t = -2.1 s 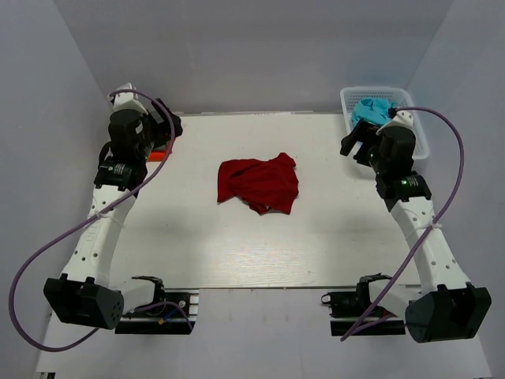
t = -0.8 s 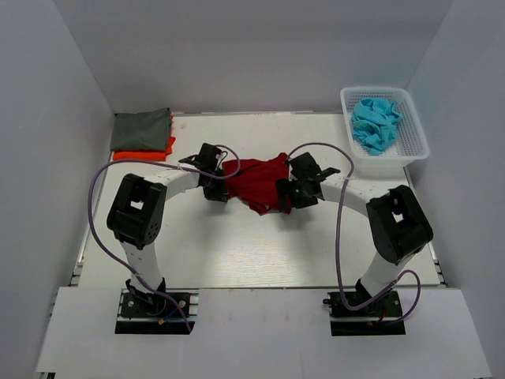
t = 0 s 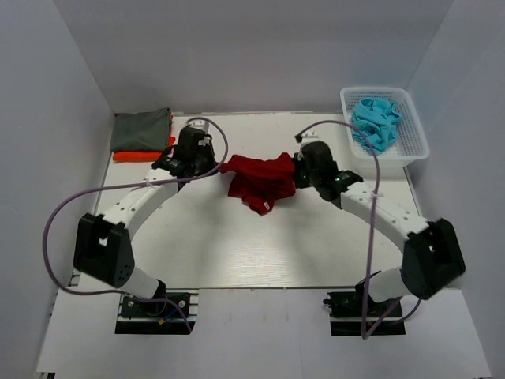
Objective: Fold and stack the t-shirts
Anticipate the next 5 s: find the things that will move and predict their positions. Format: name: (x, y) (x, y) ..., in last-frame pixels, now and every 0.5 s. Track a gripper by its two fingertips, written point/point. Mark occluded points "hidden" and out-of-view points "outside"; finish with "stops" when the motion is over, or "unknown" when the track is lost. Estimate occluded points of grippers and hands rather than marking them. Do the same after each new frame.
red t-shirt: (262, 180) (235, 164) (245, 147) (252, 172) (253, 194) (245, 182) (245, 182) (245, 182) (241, 185) (235, 180) (235, 180)
robot's left gripper: (218, 167)/(218, 167) (181, 83)/(181, 83) (81, 74)/(81, 74) outside (119, 103)/(119, 103) (159, 104)/(163, 102) (177, 112)/(200, 104) (206, 197)/(228, 189) (195, 187)/(218, 180) (189, 167)/(210, 160) (162, 241)/(186, 228)
robot's right gripper: (294, 176)/(294, 176) (326, 88)/(326, 88) (434, 63)/(434, 63) outside (385, 126)/(385, 126) (343, 139)/(357, 139) (328, 128)/(353, 125) (296, 160)/(316, 159) (290, 191)/(309, 189) (296, 201)/(318, 200) (336, 220)/(360, 230)

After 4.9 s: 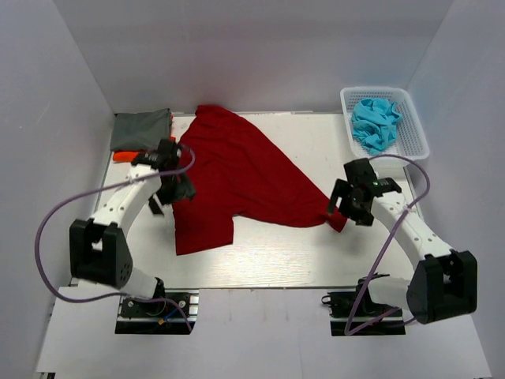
red t-shirt: (235, 180) (235, 180) (236, 179) (239, 174) (246, 156) (321, 156) (410, 204) (339, 186) (264, 169) (264, 186) (266, 186)
robot's left gripper: (165, 214)/(189, 202) (170, 268)/(187, 254) (187, 252)/(187, 252) (179, 219)/(179, 219) (139, 118)/(139, 118) (40, 60)/(40, 60) (92, 83)/(92, 83) (148, 129)/(148, 129) (169, 151)/(193, 139) (198, 210)/(221, 201) (222, 217)/(238, 210)
robot's right gripper: (331, 214)/(355, 222) (343, 223)/(367, 234) (332, 219)/(354, 228) (339, 215)/(339, 215) (367, 139)/(367, 139) (431, 95)/(431, 95) (427, 101)/(427, 101) (314, 73)/(314, 73) (309, 93)/(309, 93) (330, 174)/(330, 174) (340, 193)/(340, 193)

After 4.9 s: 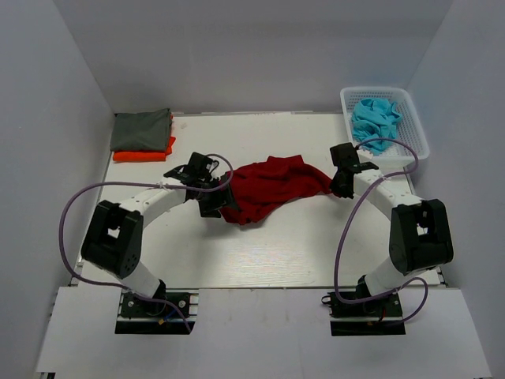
red t-shirt: (266, 186) (267, 186) (263, 180) (271, 158) (245, 147) (237, 201) (247, 242) (246, 247) (244, 246) (245, 238) (247, 204)
robot's left gripper: (221, 215)/(238, 209) (228, 216)/(236, 212) (223, 189)/(223, 189) (172, 100)/(172, 100) (74, 61)/(74, 61) (40, 52)/(40, 52) (204, 132)/(208, 132) (195, 147)/(219, 146) (178, 189)/(203, 184) (178, 192)/(200, 184) (189, 154)/(210, 150)
robot's right gripper: (340, 193)/(340, 193) (342, 193)/(342, 193) (352, 182)/(352, 182) (390, 109)/(390, 109) (464, 106)/(464, 106) (464, 125)/(464, 125) (346, 156)/(359, 159) (327, 152)/(352, 157) (307, 193)/(329, 197) (300, 188)/(321, 194) (312, 153)/(332, 159)

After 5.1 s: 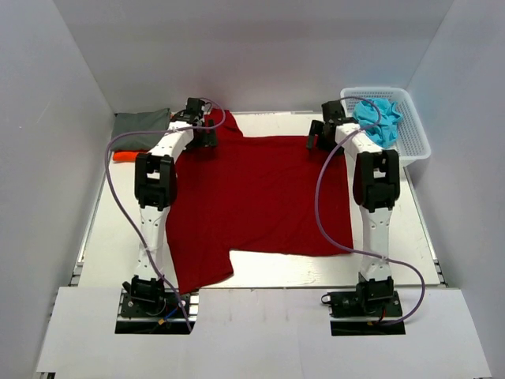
red t-shirt: (248, 197) (248, 197) (248, 197) (248, 197) (248, 196) (248, 196) (248, 194) (248, 196) (248, 195) (249, 191) (251, 175)
robot's left gripper: (190, 151)/(211, 148) (183, 135)/(206, 131) (167, 245)/(191, 231) (176, 280)/(192, 266) (184, 276)/(189, 272) (184, 263)/(184, 263) (185, 243)/(185, 243) (188, 265)/(188, 265) (188, 259)/(188, 259) (198, 231)/(198, 231) (195, 186)/(195, 186)
robot's right gripper: (312, 149)/(332, 154) (314, 136)/(336, 139) (321, 173)/(343, 181) (321, 175)/(343, 183) (324, 185)/(346, 195) (332, 230)/(354, 243) (331, 245)/(348, 255) (334, 247)/(352, 257) (334, 251)/(349, 259) (340, 239)/(340, 239) (345, 199)/(345, 199)

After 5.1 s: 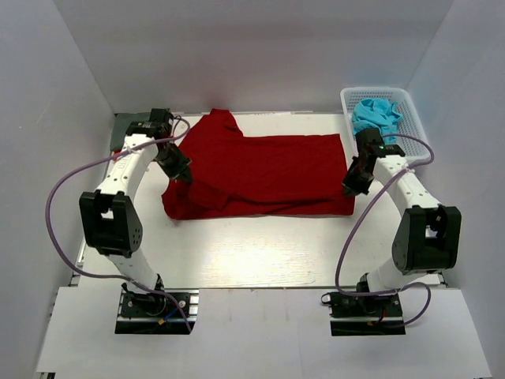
red t-shirt: (251, 171) (251, 168) (252, 164) (252, 164) (252, 164) (252, 166) (252, 190) stops
robot's left gripper: (192, 180)/(192, 180) (193, 162)/(193, 162) (191, 145)/(204, 139) (174, 175)/(197, 167) (169, 198)/(186, 192) (177, 200)/(177, 200) (165, 234)/(165, 234) (154, 197)/(180, 187) (207, 206)/(230, 209) (216, 210)/(216, 210) (221, 189)/(221, 189)
robot's right gripper: (345, 194)/(345, 194) (344, 180)/(344, 180) (342, 173)/(347, 175) (337, 178)/(357, 185) (340, 200)/(357, 207) (347, 201)/(347, 201) (355, 219)/(355, 219) (346, 190)/(368, 201) (333, 193)/(355, 202) (333, 195)/(355, 205) (332, 198)/(354, 207)

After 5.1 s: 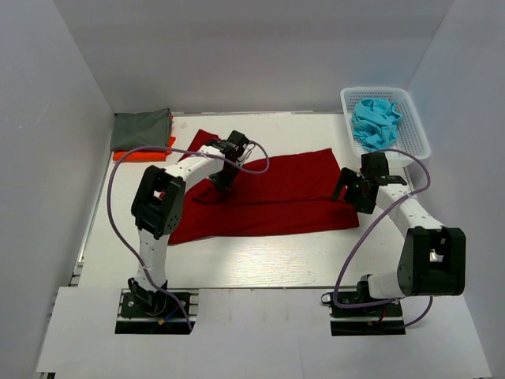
robot's left gripper: (219, 189)/(219, 189) (221, 171)/(227, 176) (205, 157)/(229, 165) (195, 190)/(216, 187) (201, 187)/(201, 187) (196, 167)/(208, 165) (179, 172)/(201, 165) (177, 231)/(200, 218) (171, 245)/(193, 231) (169, 226)/(192, 211) (182, 220)/(204, 208)
robot's right gripper: (332, 199)/(354, 208) (332, 199)/(354, 208) (331, 197)/(353, 206) (330, 197)/(352, 205) (330, 199)/(352, 207) (330, 201)/(352, 209) (331, 200)/(353, 209) (318, 194)/(337, 203) (316, 171)/(335, 179) (323, 168)/(343, 175) (318, 197)/(338, 205)

